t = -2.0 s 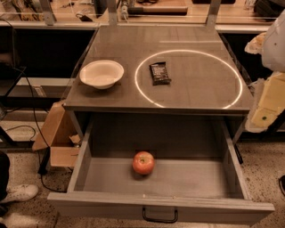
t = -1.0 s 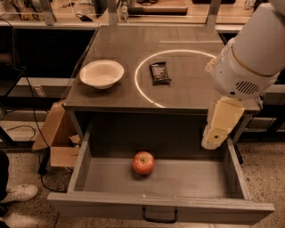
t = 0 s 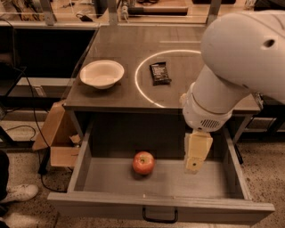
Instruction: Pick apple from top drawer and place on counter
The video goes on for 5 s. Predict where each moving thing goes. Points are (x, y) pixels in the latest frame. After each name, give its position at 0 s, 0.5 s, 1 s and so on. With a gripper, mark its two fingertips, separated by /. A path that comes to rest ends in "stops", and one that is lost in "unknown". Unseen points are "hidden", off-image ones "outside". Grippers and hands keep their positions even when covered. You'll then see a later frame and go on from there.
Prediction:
robot gripper: (191, 171)/(182, 100) (185, 172)/(178, 104) (171, 174)/(168, 114) (168, 178)/(165, 119) (164, 183)/(161, 124) (158, 188)/(155, 130) (149, 195)/(147, 140) (152, 180)/(151, 129) (150, 181)/(149, 131) (147, 183)/(146, 134) (142, 183)/(143, 136)

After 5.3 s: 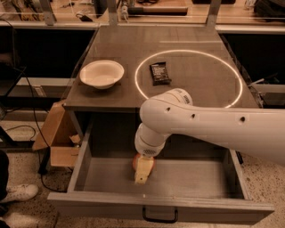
red apple: (143, 163) (143, 163) (143, 163) (143, 163) (143, 164) (143, 165) (147, 162) (152, 157) (160, 150) (170, 144) (179, 138)
robot gripper: (140, 183)/(141, 138) (140, 186)/(141, 142) (141, 188)/(142, 144) (140, 184)/(142, 149) (139, 177)/(141, 156) (139, 178)/(141, 157) (143, 175)/(144, 153) (147, 171)/(149, 148) (155, 165)/(157, 141) (164, 158)/(167, 134) (172, 153)/(175, 129)

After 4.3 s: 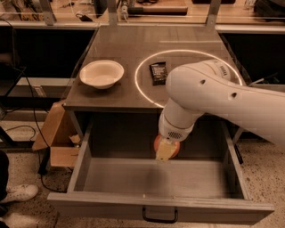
red apple: (167, 146) (176, 140) (184, 134) (191, 130) (198, 125) (196, 113) (198, 96) (201, 88) (201, 85) (201, 81) (200, 80)
robot gripper: (162, 160)/(164, 136) (170, 155)/(172, 130) (178, 150)/(180, 125) (183, 146)/(187, 120) (189, 141)/(193, 114) (187, 128)/(191, 103) (190, 110)/(194, 87) (193, 100)/(197, 78) (193, 96)/(197, 76) (193, 92)/(197, 73) (192, 91)/(196, 72)

